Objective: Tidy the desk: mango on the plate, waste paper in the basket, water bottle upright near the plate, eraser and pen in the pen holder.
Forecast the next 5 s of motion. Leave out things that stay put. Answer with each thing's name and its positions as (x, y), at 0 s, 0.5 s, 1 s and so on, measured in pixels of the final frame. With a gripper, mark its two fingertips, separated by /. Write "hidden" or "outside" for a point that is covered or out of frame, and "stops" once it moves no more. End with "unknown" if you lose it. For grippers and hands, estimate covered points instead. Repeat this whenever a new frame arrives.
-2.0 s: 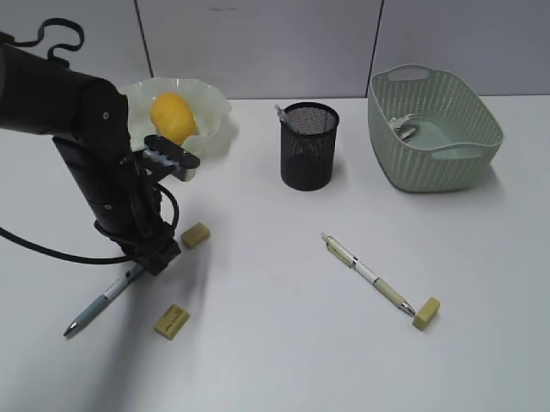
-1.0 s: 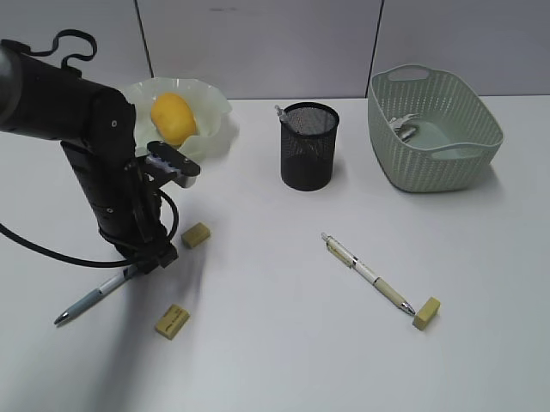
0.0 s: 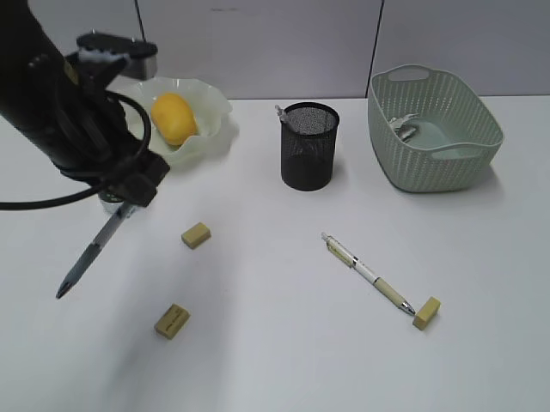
blue-grey pen: (100, 242) (186, 92) (249, 49) (296, 43) (300, 75) (305, 107) (306, 124) (307, 133) stops
robot's left gripper: (133, 192)/(144, 197) (193, 22)/(205, 24) outside outside (309, 47)/(319, 47) (309, 68)/(319, 69) (307, 71)/(340, 75) (281, 25)/(319, 32) outside outside outside

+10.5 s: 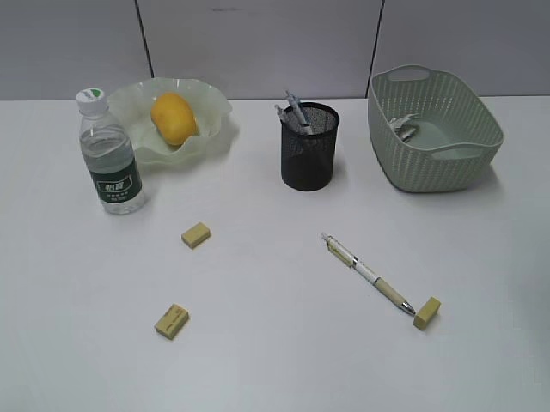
beige and white pen: (368, 274) (368, 274) (368, 274) (368, 274) (368, 274) (364, 282) (361, 282) (347, 243) (326, 132) (310, 59) (316, 68)
robot's right gripper: outside (423, 153)/(464, 140) (371, 230)/(404, 216) (329, 250)/(359, 233) (328, 269)/(357, 251) (328, 267)/(346, 257) (332, 261)/(341, 256) (320, 220)/(331, 216) (306, 59)/(319, 57) (307, 15)/(318, 13) (314, 45)/(325, 42)

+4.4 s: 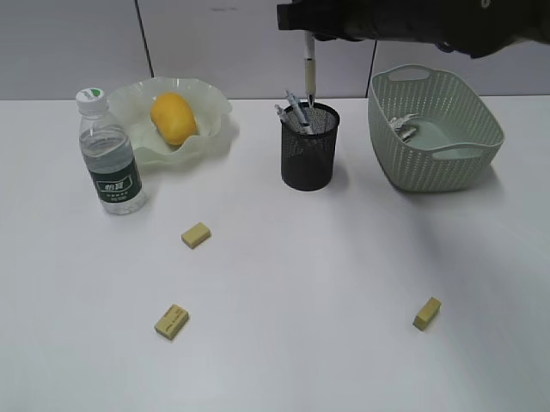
beige and white pen: (309, 57) (315, 66) (317, 80) (315, 101) (310, 123) (308, 133) stops
robot's right gripper: (305, 8)/(317, 6) (310, 42)/(320, 39) (313, 71)/(323, 69) (311, 85)/(323, 82) (303, 89)/(335, 82) (323, 99)/(357, 94) (461, 91)/(500, 89) (499, 117)/(542, 113) outside outside outside

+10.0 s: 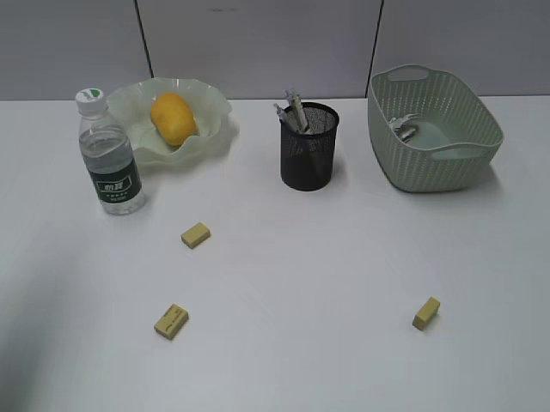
yellow eraser: (172, 321) (172, 321) (172, 321) (172, 321) (172, 321) (172, 316) (173, 289) (214, 214) (283, 105) hidden hidden
robot's left gripper: outside outside/(30, 264) (111, 278)/(153, 297) (153, 290)/(191, 309) (163, 304)/(190, 318) (167, 313)/(183, 322) (168, 301)/(183, 308) (203, 182)/(219, 187) (287, 57)/(303, 59) (315, 55)/(330, 56) (318, 89)/(332, 91)

